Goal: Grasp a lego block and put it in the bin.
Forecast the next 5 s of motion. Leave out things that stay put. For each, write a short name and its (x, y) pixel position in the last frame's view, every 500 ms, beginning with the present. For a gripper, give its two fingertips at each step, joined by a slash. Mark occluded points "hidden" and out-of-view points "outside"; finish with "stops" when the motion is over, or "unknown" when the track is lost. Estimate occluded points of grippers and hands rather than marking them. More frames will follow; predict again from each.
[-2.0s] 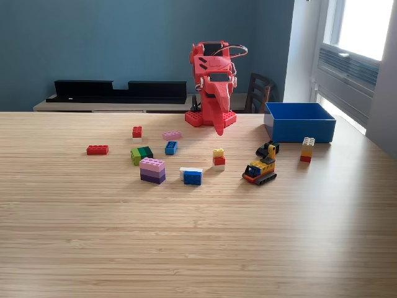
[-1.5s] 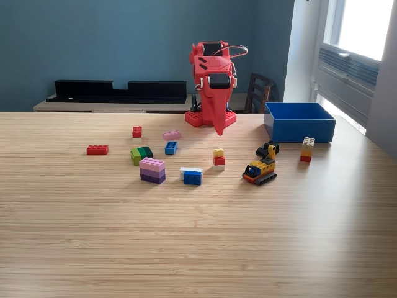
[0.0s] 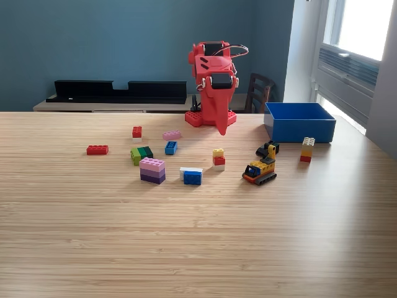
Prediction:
yellow, red and white lego stack: (218, 160) (218, 160) (218, 160) (218, 160) (218, 160) (218, 160) (218, 160) (218, 158) (220, 156) (252, 125) (304, 100)
gripper: (223, 140)/(223, 140) (227, 139)/(227, 139) (234, 120)/(234, 120) (218, 116)/(218, 116) (206, 130)/(200, 139) (217, 148)/(216, 159) (217, 161)/(216, 174) (218, 162)/(218, 165) (220, 160)/(220, 163) (255, 119)/(257, 121) (305, 103)/(311, 104)

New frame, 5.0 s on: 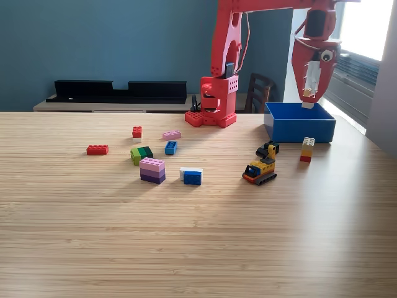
gripper: (306, 102)/(312, 103) (307, 98)/(323, 101) (305, 101)/(316, 103) (247, 121)/(247, 122) (202, 123)/(202, 123) (201, 123)/(201, 123) (201, 124)/(201, 124) (200, 129)/(200, 130) (234, 134)/(251, 144) (244, 136)/(267, 144) (245, 132)/(267, 141)

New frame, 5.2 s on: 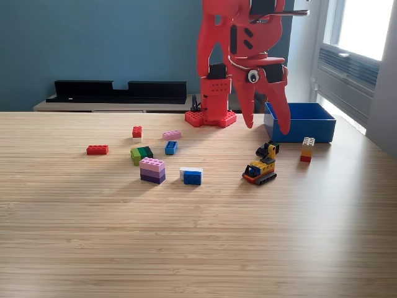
yellow lego excavator: (261, 167) (261, 167) (261, 167) (261, 167) (260, 167) (257, 164) (255, 161) (286, 138) (317, 116) (338, 98) (324, 98)
gripper: (254, 131)/(278, 139) (255, 153)/(277, 169) (255, 156)/(274, 172) (259, 163)/(278, 179) (258, 169)/(272, 181) (261, 173)/(270, 180) (259, 164)/(267, 172) (288, 135)/(298, 141) (323, 116)/(337, 119) (333, 105)/(346, 106) (314, 104)/(326, 106)

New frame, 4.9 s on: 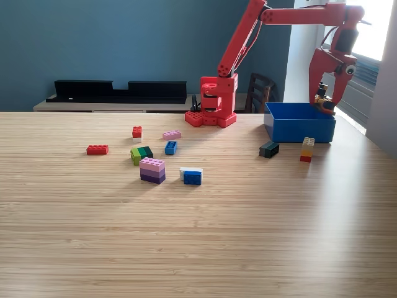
yellow lego excavator: (323, 102) (313, 105) (297, 122) stops
gripper: (314, 107)/(327, 110) (317, 91)/(331, 92) (318, 91)/(352, 94) (288, 107)/(292, 109) (258, 112)/(260, 113) (255, 112)/(256, 113) (251, 113)/(253, 114) (243, 114)/(244, 115) (214, 118)/(214, 119) (210, 130)/(211, 131) (187, 136)/(187, 138)

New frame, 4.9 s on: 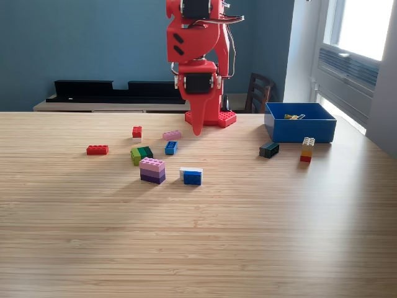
gripper: (196, 135)/(196, 136) (179, 138)/(179, 140) (178, 133)/(177, 135) (178, 126)/(177, 127) (178, 126)/(177, 127) (176, 128)/(175, 129) (162, 131)/(161, 132) (193, 143)/(195, 152) (190, 163)/(192, 172) (186, 178)/(186, 188) (191, 182)/(192, 190)

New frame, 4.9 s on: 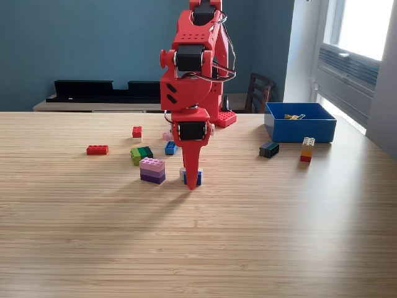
yellow lego excavator: (297, 122) (297, 122) (297, 122) (297, 122) (297, 122) (297, 122) (300, 123) (306, 123) stops
blue and white lego block: (192, 176) (194, 173) (213, 147) (276, 92) (297, 86) (308, 92) (308, 107) hidden hidden hidden hidden
blue bin: (300, 122) (300, 122) (300, 122) (300, 122) (300, 122) (300, 122) (306, 123) (314, 123) stops
gripper: (189, 182)/(190, 191) (194, 183)/(194, 187) (207, 154)/(208, 158) (291, 90)/(299, 89) (306, 87)/(315, 86) (301, 98)/(309, 98) (300, 119)/(319, 126) (319, 108)/(325, 109) (330, 84)/(330, 84) (261, 90)/(261, 90) (231, 101)/(231, 101)

